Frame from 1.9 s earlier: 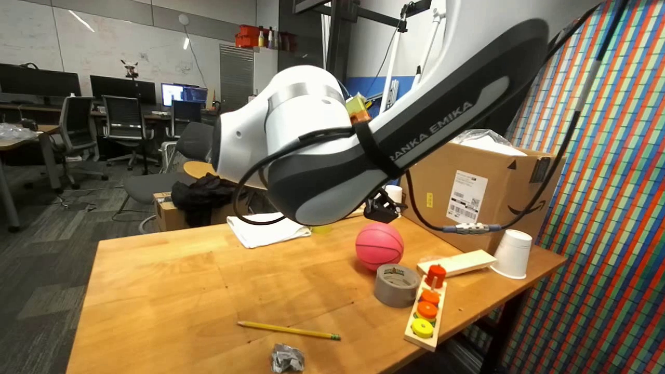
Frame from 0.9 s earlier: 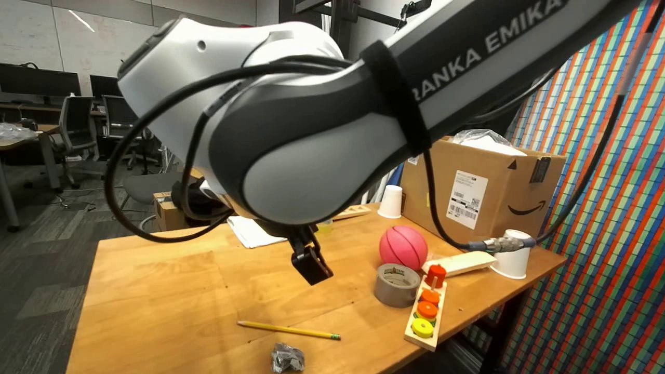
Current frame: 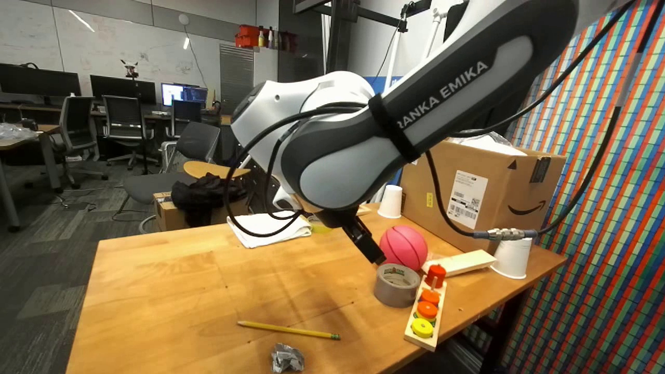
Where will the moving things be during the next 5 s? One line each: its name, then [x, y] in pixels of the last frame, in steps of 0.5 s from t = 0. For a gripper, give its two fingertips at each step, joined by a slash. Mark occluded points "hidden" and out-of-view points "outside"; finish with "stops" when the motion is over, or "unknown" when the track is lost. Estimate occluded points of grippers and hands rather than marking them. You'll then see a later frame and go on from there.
pink ball: [403, 249] [403, 249] [403, 249] [403, 249] [403, 249] [403, 249] [398, 243] [399, 236] [409, 239] [412, 240] [418, 239]
gripper: [360, 232]/[380, 259] [388, 246]/[406, 271] [393, 253]/[410, 278] [394, 261]/[413, 285] [396, 260]/[415, 285] [396, 254]/[414, 276] [388, 229]/[401, 249] [389, 212]/[398, 238] [396, 240]/[407, 271] [402, 252]/[418, 287] [384, 225]/[407, 264]

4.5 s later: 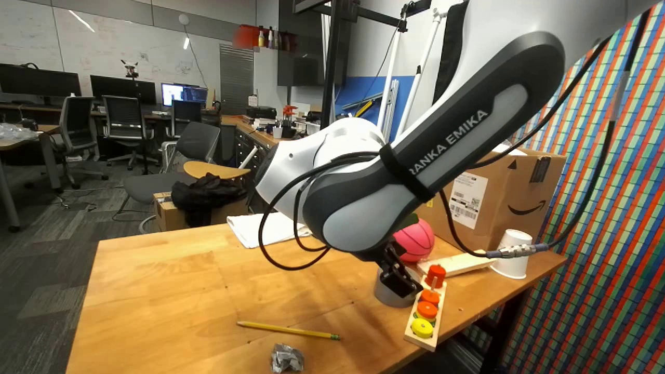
pink ball: [412, 240] [418, 239] [424, 239] [431, 238] [436, 238] stops
gripper: [402, 253]/[417, 288] [386, 226]/[408, 265] [373, 223]/[396, 262] [352, 225]/[370, 259] [370, 220]/[392, 247] [387, 221]/[410, 242] [398, 230]/[418, 248] [418, 244]/[437, 260] [434, 245]/[450, 261] [449, 247]/[454, 268] [453, 245]/[446, 268]

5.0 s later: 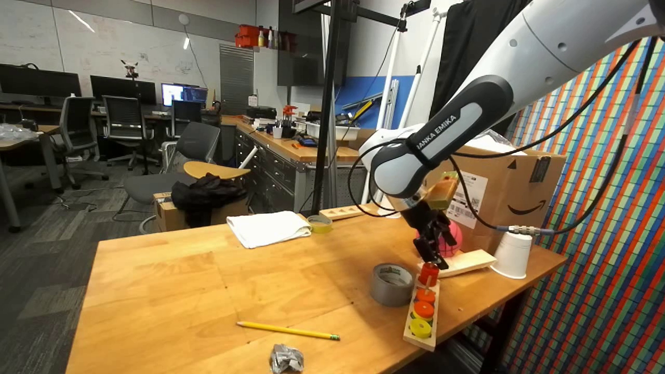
pink ball: [439, 238] [444, 238] [448, 237] [451, 237] stops
gray duct tape roll: [392, 285] [389, 284] [387, 283] [384, 282] [379, 282] [375, 282] stops
wooden peg board with colored rings: [423, 306] [421, 303] [420, 301] [418, 298] [415, 298] [413, 294] stops
gripper: [453, 245]/[446, 268] [452, 242]/[437, 265] [456, 233]/[438, 255] [449, 230]/[428, 251] [434, 235]/[411, 254] [433, 239]/[408, 256] [447, 242]/[420, 255] [445, 248]/[416, 257] [449, 243]/[421, 254] [454, 242]/[426, 252] [439, 252]/[409, 261]

